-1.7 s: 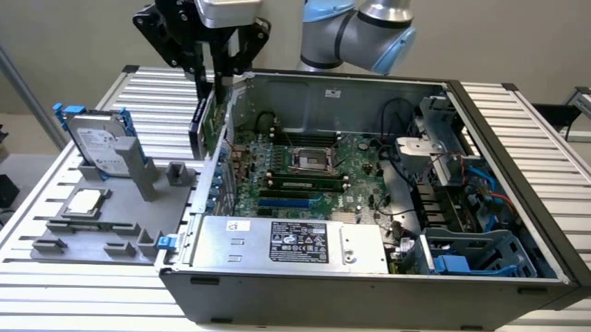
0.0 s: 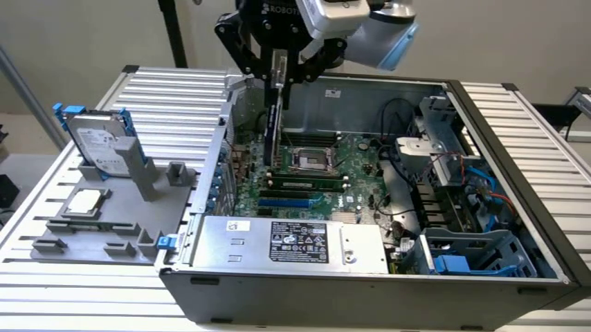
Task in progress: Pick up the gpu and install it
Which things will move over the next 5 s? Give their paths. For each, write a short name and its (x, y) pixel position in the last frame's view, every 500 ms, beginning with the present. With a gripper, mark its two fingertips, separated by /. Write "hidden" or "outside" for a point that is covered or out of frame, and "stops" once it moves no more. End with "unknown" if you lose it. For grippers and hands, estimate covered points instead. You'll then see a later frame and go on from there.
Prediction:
graphics card: (273, 121) (284, 125) (295, 129) (306, 132) (314, 135) (315, 136) (317, 136) stops
gripper: (283, 104)/(269, 103) (298, 109)/(285, 107) (307, 114)/(294, 113) (315, 118)/(302, 117) (323, 122)/(310, 121) stops

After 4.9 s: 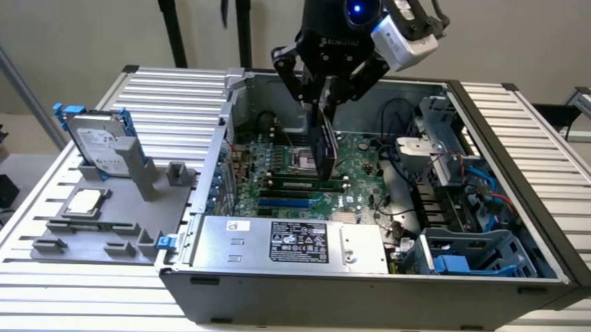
gripper: (325, 122)/(312, 122) (325, 122)/(313, 123) (324, 122)/(313, 124) (324, 122)/(313, 124) (324, 122)/(314, 125) (324, 122)/(314, 126) (324, 123)/(315, 127) (324, 124)/(316, 129) (324, 125)/(317, 130) stops

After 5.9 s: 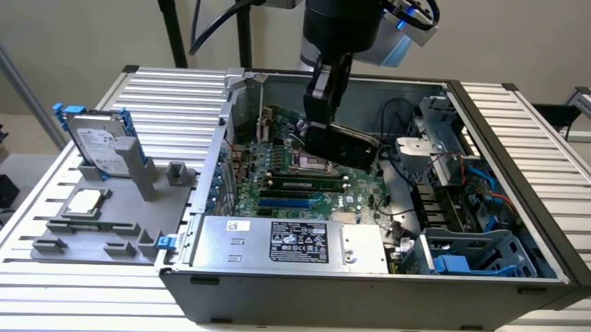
graphics card: (317, 136) (316, 137) (315, 137) (313, 138) (308, 141) (302, 145) (296, 149) (294, 154) (293, 158) (291, 162) (290, 166)
gripper: (323, 129)/(320, 136) (323, 130)/(320, 138) (322, 130)/(321, 138) (320, 131)/(319, 139) (314, 135)/(313, 143) (308, 139)/(307, 147) (304, 143)/(303, 151) (301, 148)/(300, 156) (300, 153)/(300, 161) (298, 157)/(298, 165) (297, 161)/(297, 169)

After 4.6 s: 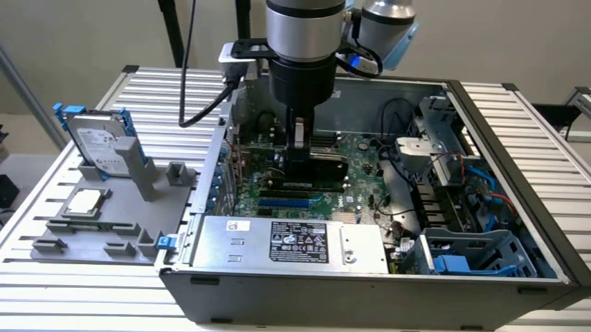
graphics card: (291, 163) (290, 167) (289, 171) (287, 174) (287, 174) (287, 174) (285, 176) (282, 178) (280, 181) stops
gripper: (298, 158)/(298, 166) (297, 162)/(297, 170) (296, 165)/(296, 173) (294, 168)/(294, 176) (294, 168)/(294, 177) (294, 169)/(294, 177) (292, 171)/(292, 179) (289, 175)/(289, 183) stops

